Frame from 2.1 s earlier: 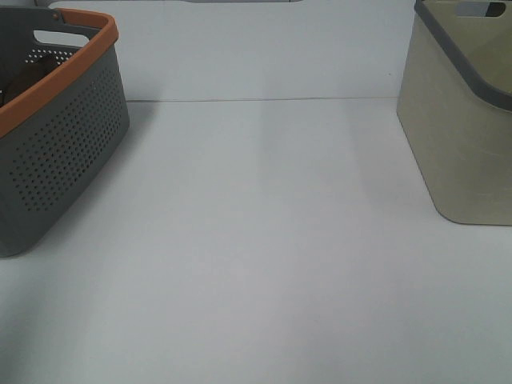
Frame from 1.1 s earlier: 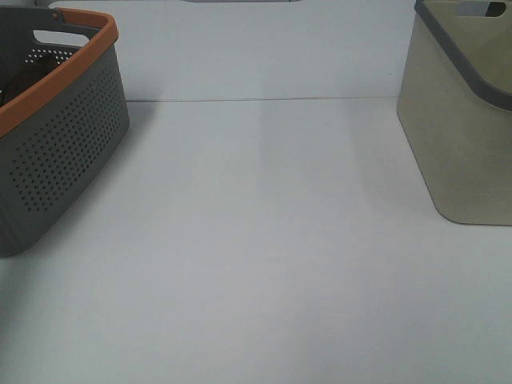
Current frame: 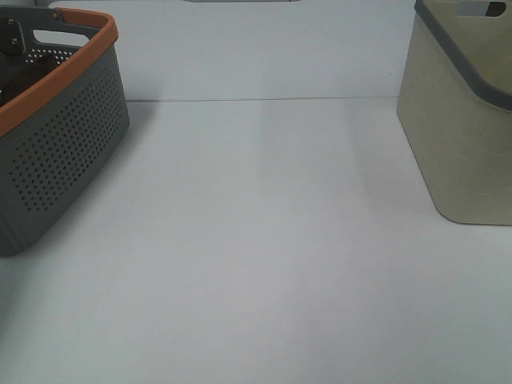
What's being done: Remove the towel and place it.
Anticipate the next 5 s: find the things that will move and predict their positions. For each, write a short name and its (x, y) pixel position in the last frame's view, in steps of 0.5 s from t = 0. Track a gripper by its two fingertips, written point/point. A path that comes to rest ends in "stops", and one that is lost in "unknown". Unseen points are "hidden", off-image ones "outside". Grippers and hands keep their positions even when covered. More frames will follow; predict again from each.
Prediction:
brown towel: (26, 83) (26, 83) (26, 83) (26, 83) (26, 83) (25, 83) (20, 75) (15, 66) (64, 57) (193, 43) (248, 64)

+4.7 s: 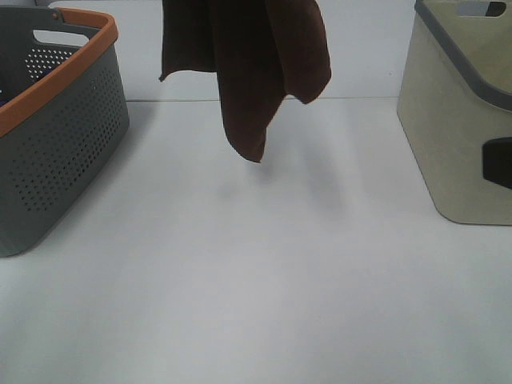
brown towel: (248, 56) (251, 72) (315, 96) (307, 94) (299, 92) (289, 87) (285, 87) (286, 90) (286, 92) (289, 90) (284, 91)
right gripper: (483, 160)/(510, 112) (408, 110)/(446, 66) (364, 86)/(393, 52) (349, 102)/(371, 69) (332, 117)/(349, 85) (310, 128)/(330, 95) (299, 130)/(320, 97) (298, 126)/(317, 94) (298, 131)/(307, 99) (295, 129)/(303, 100) (266, 147)/(283, 116)

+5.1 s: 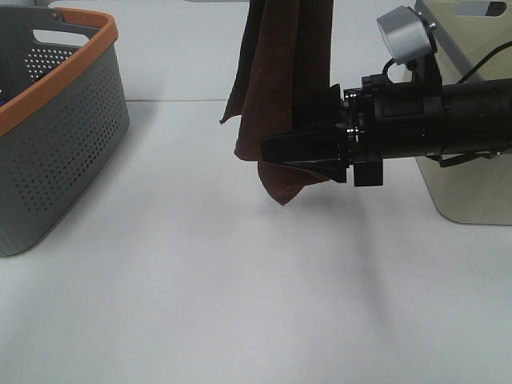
brown towel: (283, 91) (291, 91) (292, 92) (292, 93) (293, 94) (269, 90) (263, 88) (276, 67) (275, 60) (270, 114) (274, 154)
left gripper: outside outside outside outside outside outside outside outside (214, 16)/(219, 13) (199, 97)/(204, 94) (184, 163)/(188, 160)
right gripper: (262, 150)/(280, 118) (263, 151)/(282, 121) (269, 140)/(282, 118) (274, 128)/(283, 114) (280, 116)/(284, 110) (328, 101)/(330, 95) (348, 59)/(350, 54) outside (330, 16)/(330, 11) (336, 103)/(339, 103) (352, 184)/(357, 186)

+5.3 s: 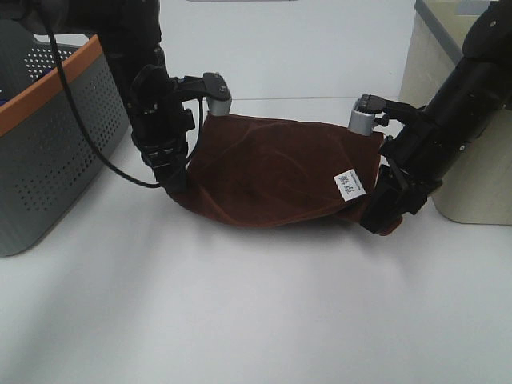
brown towel: (280, 172) (282, 185) (280, 192) (280, 216) (280, 222) stops
left gripper: (175, 193)/(180, 189) (160, 221)/(165, 216) (158, 226)/(163, 221) (158, 241)/(166, 224) (167, 213)/(173, 198) outside outside outside outside outside outside
right gripper: (365, 225)/(370, 228) (374, 250)/(381, 253) (372, 257)/(379, 261) (360, 262)/(392, 257) (356, 224)/(396, 224) outside outside outside outside outside outside

